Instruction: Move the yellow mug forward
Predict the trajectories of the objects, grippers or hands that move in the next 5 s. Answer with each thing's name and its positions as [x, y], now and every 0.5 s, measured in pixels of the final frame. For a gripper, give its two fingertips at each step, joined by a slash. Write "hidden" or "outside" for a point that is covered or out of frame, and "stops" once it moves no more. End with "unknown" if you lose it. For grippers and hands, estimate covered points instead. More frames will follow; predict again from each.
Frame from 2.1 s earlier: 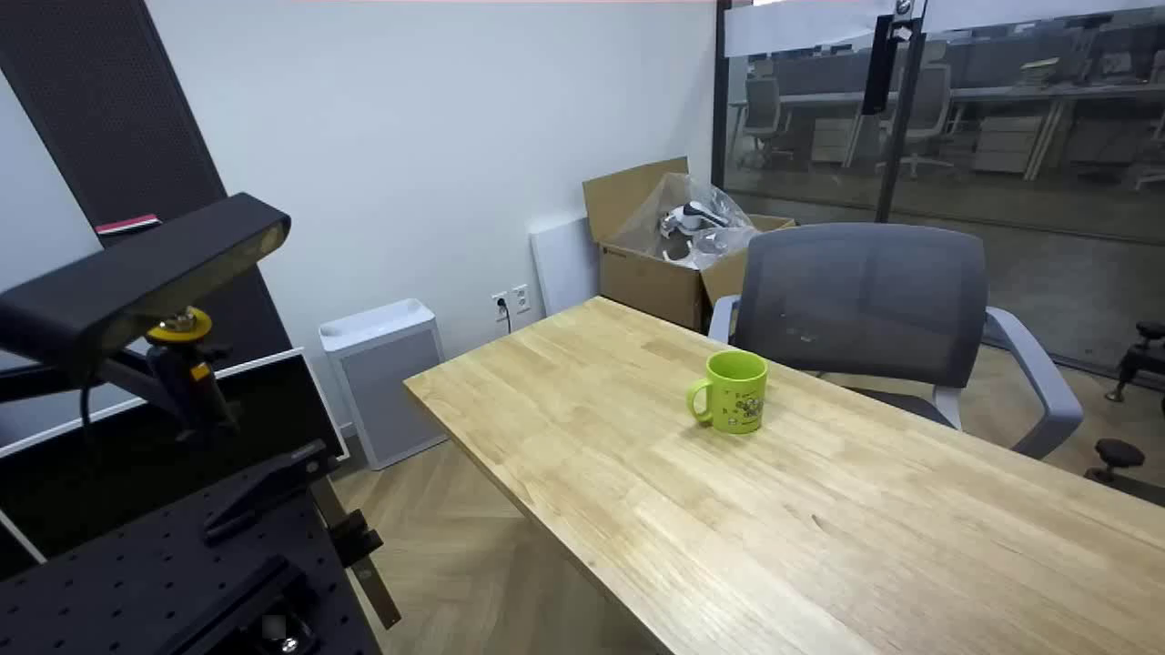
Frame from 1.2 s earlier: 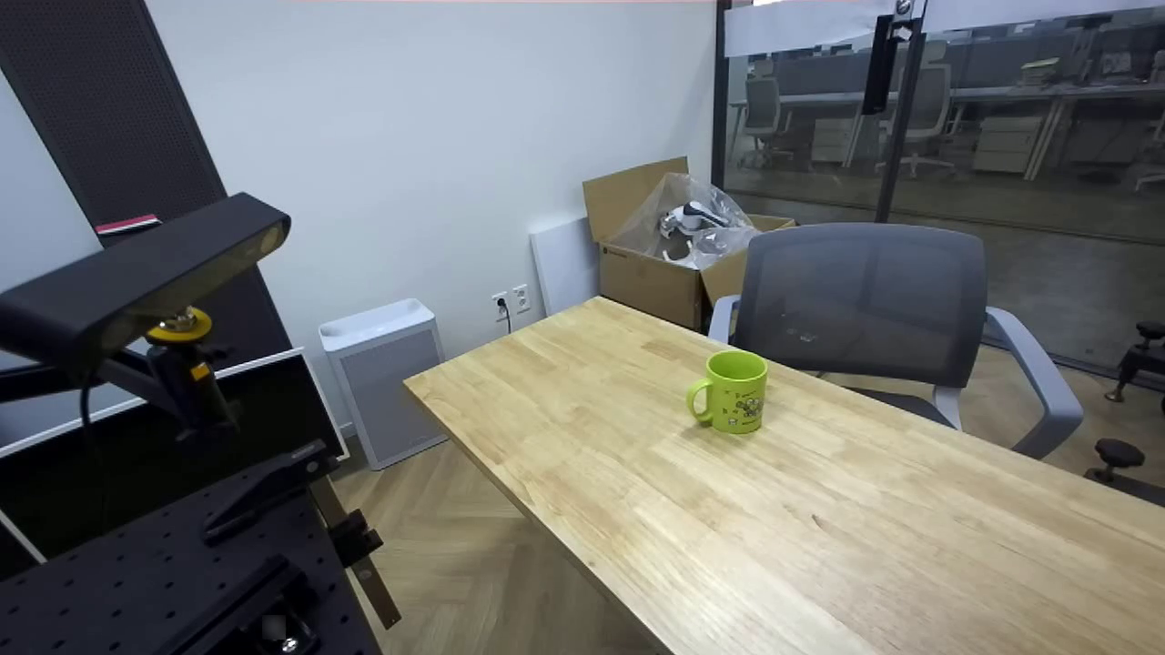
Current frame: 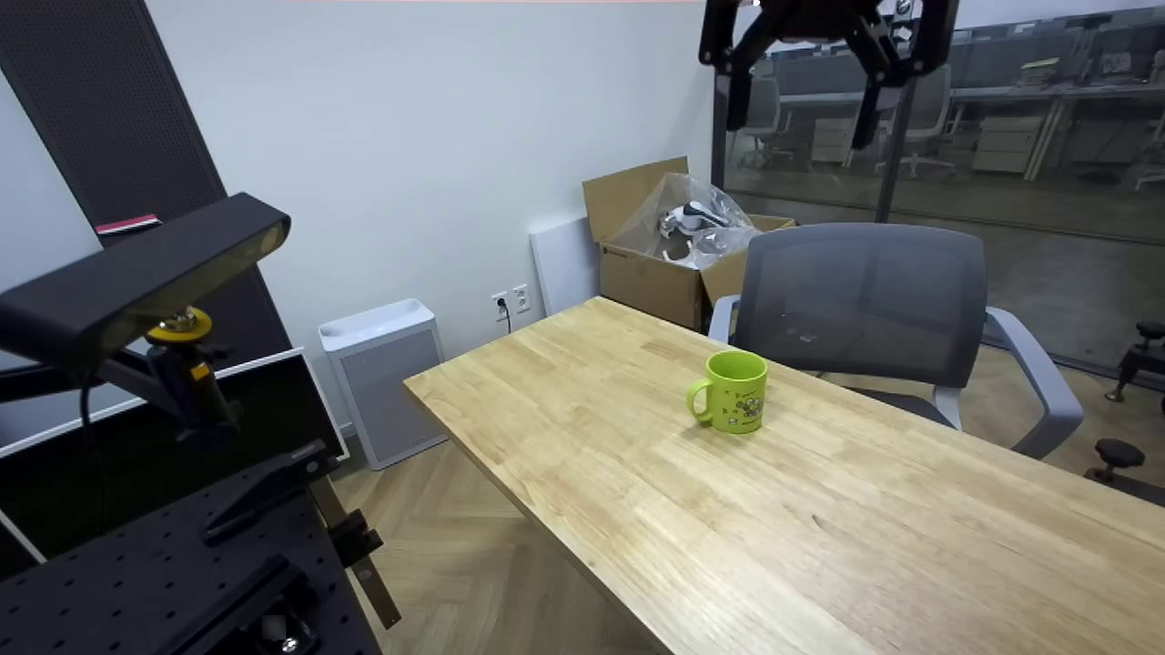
gripper: [861, 140]/[744, 125] [916, 243]/[801, 223] [876, 248]/[784, 231] [826, 251]/[750, 238] [779, 267]/[713, 255] [783, 265]/[716, 253] [783, 265]/[716, 253] [780, 273]/[714, 259] [781, 313]/[715, 298] [808, 333]/[740, 317] [812, 349]/[745, 331]

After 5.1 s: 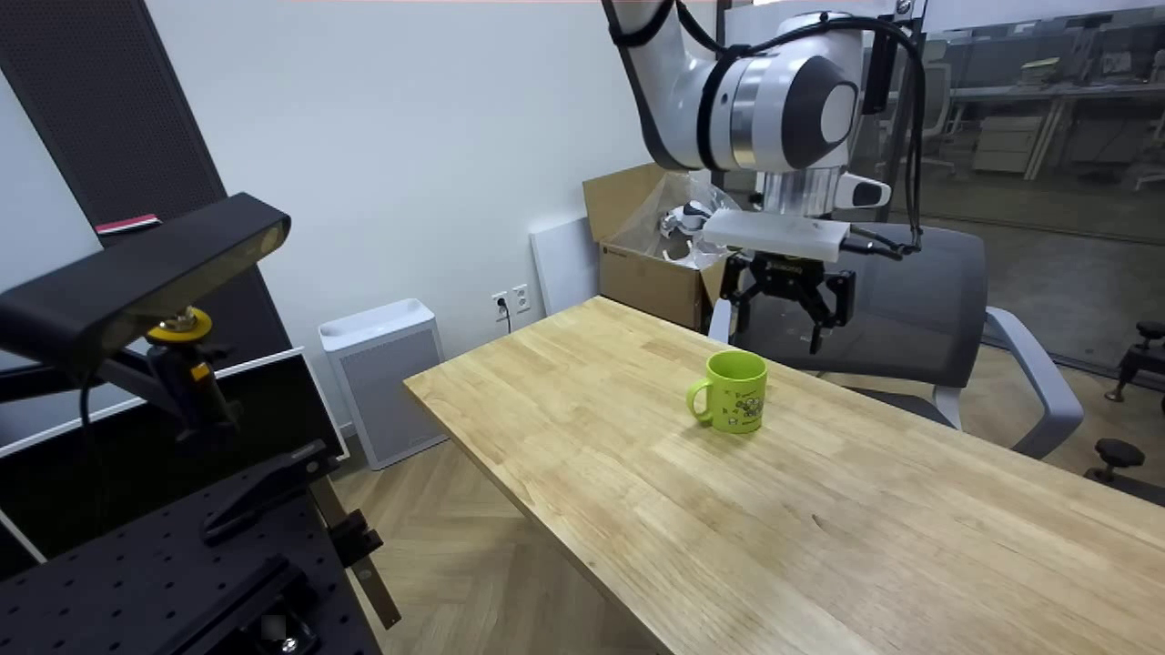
yellow-green mug: [732, 393] [732, 393] [732, 393] [732, 393] [732, 393] [730, 398] [731, 388] [732, 377] [750, 380] [806, 410] [881, 451]
gripper: [811, 351]/[744, 333] [799, 373]/[734, 353] [795, 382]/[733, 362] [791, 391]/[731, 371] [783, 404]/[731, 386] [760, 408]/[738, 399] [760, 386]/[754, 384] [761, 370]/[754, 368] [779, 376]/[773, 374] [840, 407]/[832, 405] [924, 450]/[915, 446]

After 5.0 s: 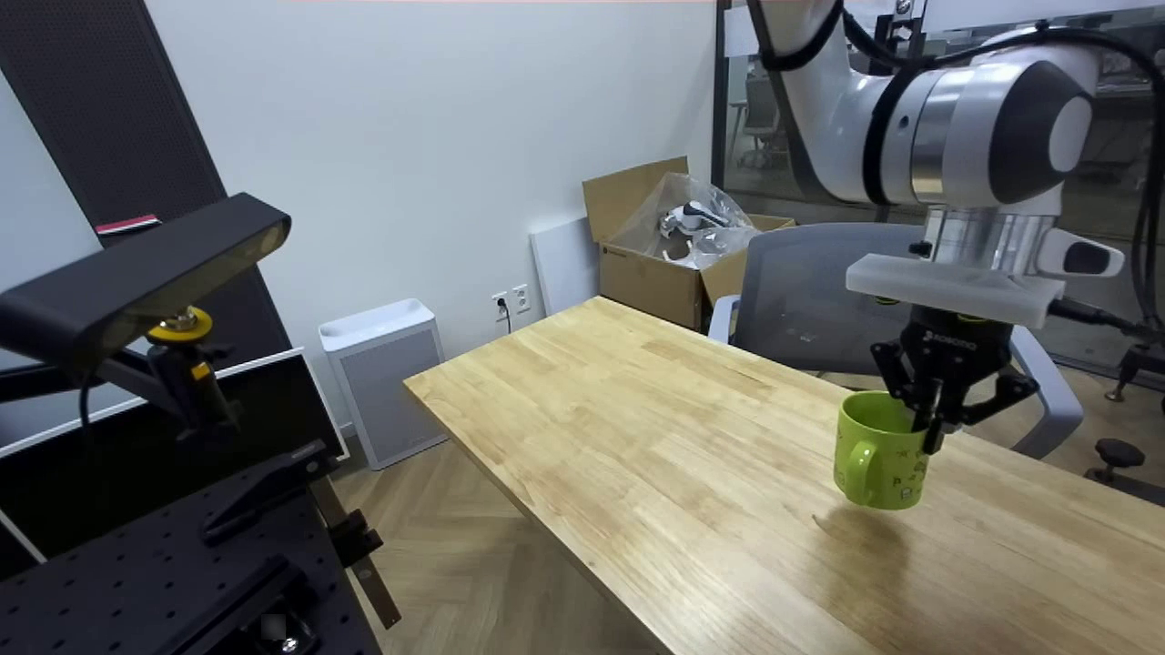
yellow-green mug: [881, 451] [917, 487] [904, 509] [876, 520] [870, 540] [868, 563] [871, 587] [877, 606] [883, 615] stops
gripper: [924, 450]/[915, 446] [976, 495]/[964, 489] [958, 527]/[947, 520] [926, 539]/[916, 531] [922, 564]/[912, 556] [922, 587]/[912, 578] [931, 612]/[920, 603] [938, 629]/[926, 620] [946, 637]/[926, 622] [983, 648]/[901, 590] [1019, 568]/[897, 499]

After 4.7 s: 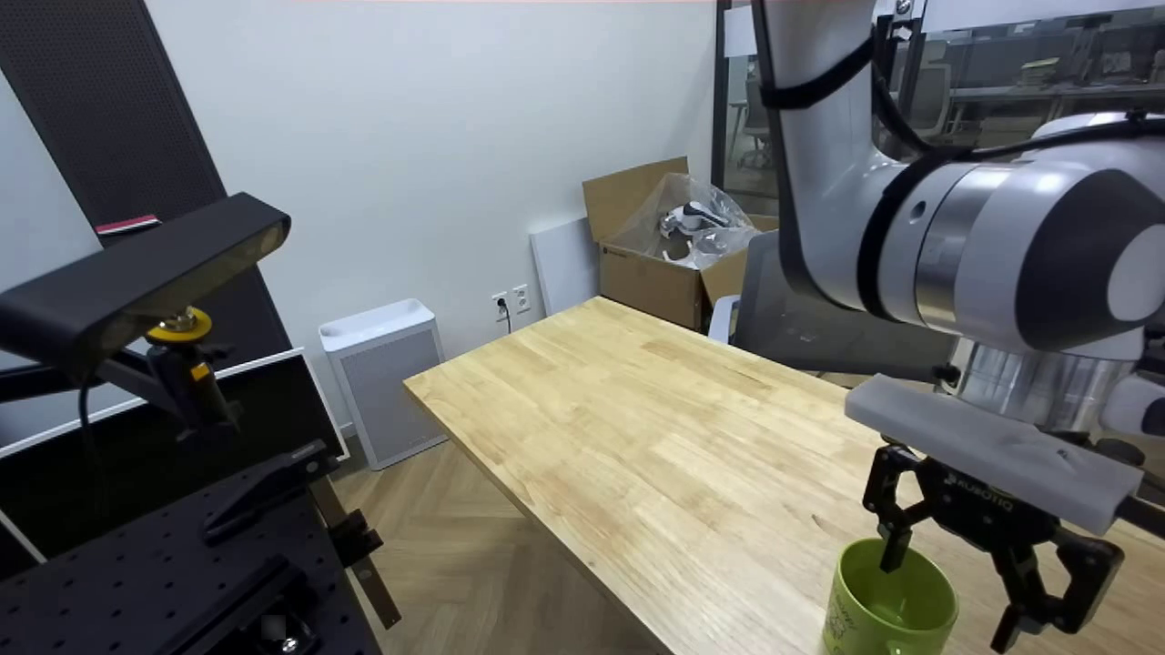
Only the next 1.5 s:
gripper: [996, 644]/[895, 574] [1031, 506]/[906, 449] [1014, 351]/[894, 320] [977, 342]/[865, 314]

